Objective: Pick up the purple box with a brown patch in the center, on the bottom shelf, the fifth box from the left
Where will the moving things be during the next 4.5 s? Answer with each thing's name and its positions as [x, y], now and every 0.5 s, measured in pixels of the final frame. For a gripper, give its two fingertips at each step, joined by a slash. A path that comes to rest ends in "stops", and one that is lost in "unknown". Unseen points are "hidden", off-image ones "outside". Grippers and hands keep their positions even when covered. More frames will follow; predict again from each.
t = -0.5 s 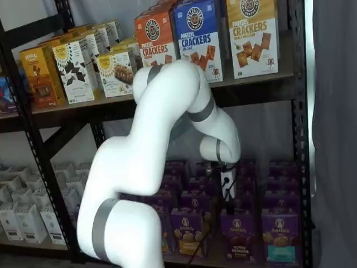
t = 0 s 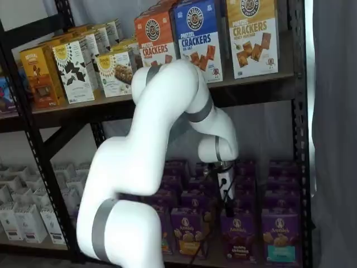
purple box with brown patch: [238, 236] [238, 236] [238, 236] [238, 236] [239, 236] [239, 236] [239, 235] [236, 234] [230, 235] [218, 240]
gripper: [230, 213]/[232, 196] [231, 218]/[233, 201] [233, 224]/[235, 207] [235, 225]/[236, 210] [236, 225]/[238, 214] [237, 224]/[238, 215] [237, 223]/[238, 217] [235, 223]/[236, 217] [230, 221]/[231, 215] [217, 229]/[218, 223]

